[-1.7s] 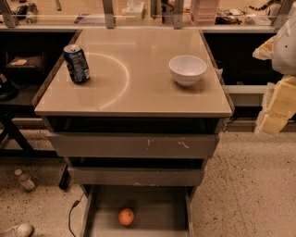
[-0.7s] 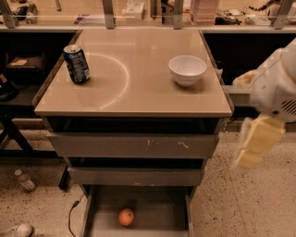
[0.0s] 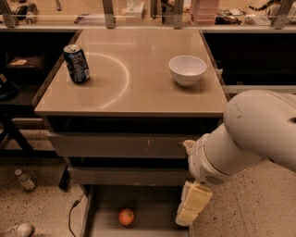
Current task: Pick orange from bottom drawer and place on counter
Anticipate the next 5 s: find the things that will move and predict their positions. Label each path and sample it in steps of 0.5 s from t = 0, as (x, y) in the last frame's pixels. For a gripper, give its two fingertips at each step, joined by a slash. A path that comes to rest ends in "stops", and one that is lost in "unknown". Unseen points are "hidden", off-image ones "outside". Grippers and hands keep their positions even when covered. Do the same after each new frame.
robot gripper with yellow fingers: (181, 225)/(183, 144) (174, 231)/(178, 152) (162, 235)/(165, 167) (148, 235)/(150, 181) (144, 235)/(148, 183) (144, 235)/(150, 184) (144, 235)/(155, 187) (144, 235)/(157, 190) (144, 235)/(156, 193) (139, 235)/(150, 194) (135, 235)/(144, 194)

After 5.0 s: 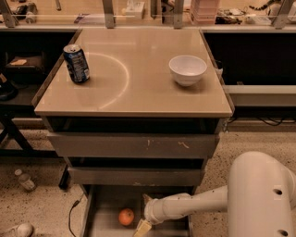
robot gripper with yellow fingers: (135, 235)/(144, 194) (130, 235)/(138, 195) (125, 235)/(129, 197) (126, 235)/(130, 197) (126, 235)/(129, 198) (125, 235)/(128, 198) (125, 235)/(126, 199) (123, 235)/(124, 199) (120, 233)/(121, 204) (117, 228)/(119, 209) (116, 228)/(119, 210)

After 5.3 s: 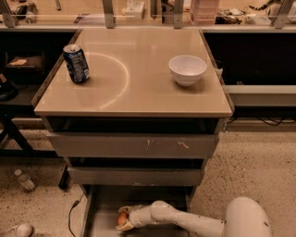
orange: (125, 219) (127, 215) (130, 211) (128, 211) (124, 212) (119, 209) (117, 208) (109, 205) (99, 198) (92, 190) (87, 186)
robot gripper with yellow fingers: (116, 227)/(118, 211) (118, 224)/(120, 206) (119, 220)/(122, 202) (117, 220)/(120, 201) (113, 222)/(116, 202) (107, 220)/(110, 199) (106, 220)/(108, 198) (97, 217)/(99, 195) (86, 212)/(88, 187) (80, 204)/(80, 180) (75, 202)/(74, 176)

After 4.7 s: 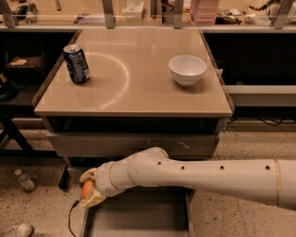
orange: (92, 190) (84, 184) (81, 171) (80, 159) (82, 151) (90, 135) (102, 108) (110, 88) (114, 84) (119, 79) (126, 76)
robot gripper with yellow fingers: (80, 205)/(80, 180) (72, 200)/(71, 173) (68, 186)/(68, 159) (65, 175)/(66, 146) (68, 168)/(68, 138) (74, 152)/(76, 121) (85, 121)/(88, 96) (92, 99)/(97, 79) (96, 95)/(101, 75) (102, 89)/(107, 70) (111, 86)/(115, 68)

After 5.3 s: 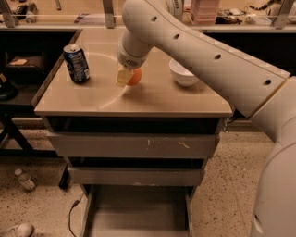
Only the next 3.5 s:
orange: (131, 75) (137, 78) (136, 79) (137, 78) (137, 77) (150, 73) (156, 71) (152, 72)
robot gripper with yellow fingers: (117, 85)/(121, 67) (124, 88)/(127, 69) (124, 89)/(127, 70) (124, 89)/(127, 69) (124, 88)/(128, 68) (128, 99)/(131, 51) (128, 95)/(132, 47) (138, 80)/(141, 32)

